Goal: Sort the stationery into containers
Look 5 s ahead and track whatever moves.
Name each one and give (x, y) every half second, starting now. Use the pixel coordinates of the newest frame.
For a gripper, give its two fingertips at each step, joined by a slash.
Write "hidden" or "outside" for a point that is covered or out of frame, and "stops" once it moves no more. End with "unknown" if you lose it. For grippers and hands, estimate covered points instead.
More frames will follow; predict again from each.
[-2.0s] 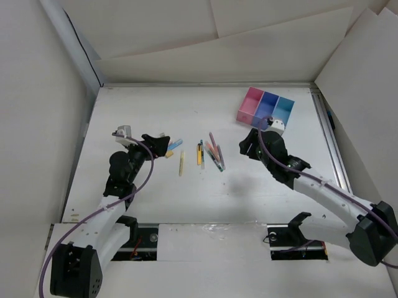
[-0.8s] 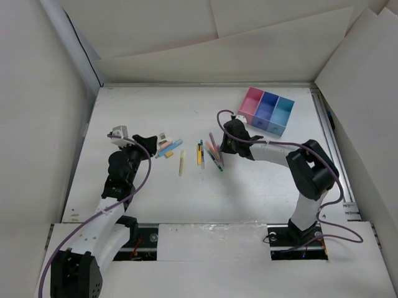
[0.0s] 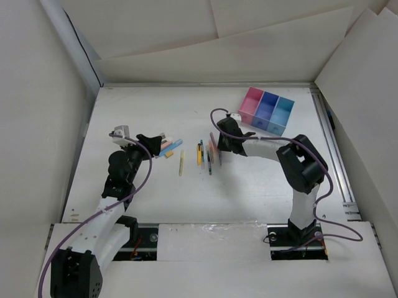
grey-purple pen: (220, 156) (228, 129) (249, 100) (252, 104) (252, 103) hidden (249, 107) stops
pink pen: (214, 144) (214, 143) (214, 143) (214, 143) (214, 143) (214, 143) (214, 143) (214, 143) (218, 141) (234, 125) (255, 101)
robot's left gripper: (148, 138)/(159, 136) (151, 139)/(164, 137) (166, 144)/(179, 144) stops
robot's right gripper: (220, 146)/(221, 146) (231, 114)/(231, 114) (261, 88)/(261, 88) (257, 94)/(258, 95) (254, 91)/(257, 93) (248, 101)/(248, 101) (210, 135)/(216, 135) (212, 133)/(215, 133) (216, 132)/(217, 132) (233, 111)/(234, 111) (260, 88)/(260, 89)

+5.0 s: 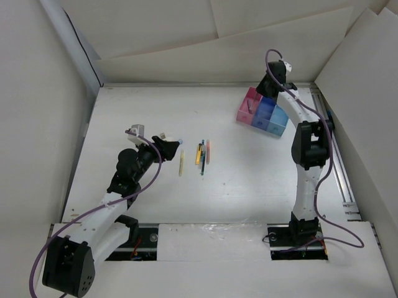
orange pen: (208, 151) (208, 151) (208, 151) (208, 151) (208, 151) (211, 150) (230, 129) (249, 107) (248, 106) stops
robot's right gripper: (259, 90)/(260, 90) (255, 93)/(258, 95) (245, 105)/(245, 105) (208, 135)/(215, 135) (209, 140)/(213, 140) (210, 141)/(211, 141) (224, 126)/(224, 126) (258, 86)/(258, 87) (252, 95)/(256, 97) (227, 112)/(227, 112) (204, 155)/(208, 155)

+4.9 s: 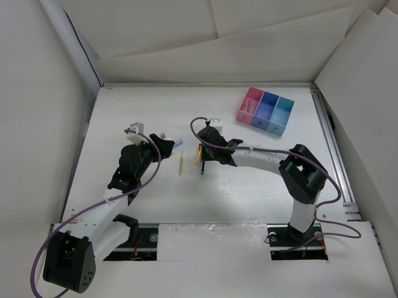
dark teal pen: (203, 161) (204, 159) (211, 154) (248, 97) (250, 104) (248, 106) stops
blue pen with clear cap: (202, 154) (200, 154) (199, 154) (199, 154) (199, 154) (199, 154) (199, 154) (199, 154) (201, 153) (223, 131) (251, 97)
robot's right gripper: (203, 153)/(206, 153) (204, 155)/(207, 155) (212, 148)/(213, 149) (252, 87)/(253, 87) (252, 97)/(255, 99) (247, 101)/(247, 101) (200, 140)/(206, 140) (200, 144)/(203, 144) (202, 144)/(202, 144) (231, 109)/(231, 109) (255, 87)/(255, 87)

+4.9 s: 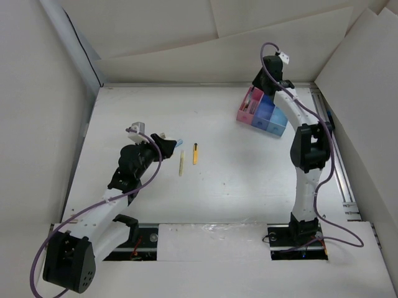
blue pen with clear cap: (251, 96) (252, 103) (251, 105) (251, 106) (251, 106) (251, 106) hidden (251, 106) (251, 106) hidden (251, 106)
pale yellow highlighter: (182, 163) (182, 163) (182, 163) (182, 163) (183, 162) (185, 160) (215, 126) (244, 104) (249, 105) hidden hidden
robot's left gripper: (165, 142)/(175, 141) (166, 143)/(175, 142) (165, 143)/(175, 142) (154, 138)/(164, 136) (148, 138)/(158, 135) (148, 138)/(158, 135) (151, 139)/(161, 136) (159, 144)/(169, 141) (160, 145)/(170, 142) (160, 142)/(170, 139) (163, 144)/(169, 143)
robot's right gripper: (256, 81)/(256, 82) (254, 93)/(254, 94) (252, 97)/(258, 101) (194, 130)/(194, 130) (180, 158)/(185, 157) (182, 157)/(184, 156) (198, 134)/(198, 134) (255, 87)/(255, 87) (250, 92)/(255, 95) (250, 101)/(250, 101) (216, 128)/(217, 128)

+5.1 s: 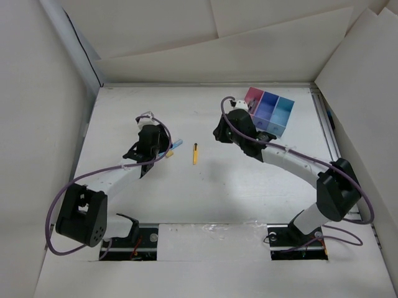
white eraser: hidden hidden (165, 140) (165, 140) hidden hidden (266, 99) (266, 114) stops
robot's left gripper: (160, 142)/(169, 139) (151, 144)/(159, 140) (152, 148)/(159, 144) (155, 146)/(157, 145) (159, 128)/(162, 126) (237, 100)/(240, 100) (261, 101)/(263, 101) (265, 102)/(269, 103) (255, 109)/(262, 110) (178, 106)/(189, 101) (160, 129)/(172, 123)
robot's right gripper: (215, 131)/(218, 132) (218, 134)/(223, 134) (217, 135)/(221, 135) (218, 134)/(223, 134) (235, 127)/(248, 130) (269, 115)/(282, 124) (275, 114)/(287, 123) (274, 114)/(286, 123) (274, 115)/(285, 122) (266, 118)/(275, 124) (254, 123)/(266, 128)

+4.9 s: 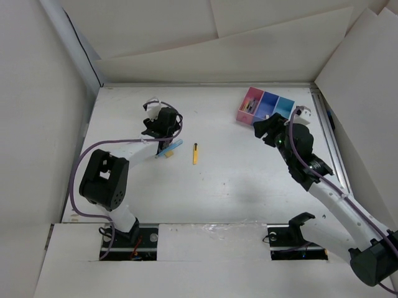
small beige eraser: hidden hidden hidden (221, 92) (241, 96) (266, 100) (264, 111) (264, 117) (264, 117) hidden hidden
robot's left gripper: (161, 129)/(172, 123) (160, 133)/(168, 128) (160, 134)/(164, 132) (183, 113)/(187, 111) (240, 94)/(243, 93) (261, 94)/(264, 93) (264, 99)/(269, 99) (252, 107)/(261, 107) (173, 114)/(185, 107) (156, 142)/(174, 134) (156, 147)/(171, 140)
robot's right gripper: (255, 123)/(266, 128) (252, 124)/(263, 129) (251, 124)/(263, 129) (253, 123)/(265, 128) (259, 120)/(271, 126) (260, 120)/(271, 126) (262, 118)/(274, 124) (265, 118)/(275, 123) (253, 125)/(259, 127) (237, 126)/(251, 130) (235, 127)/(250, 130)

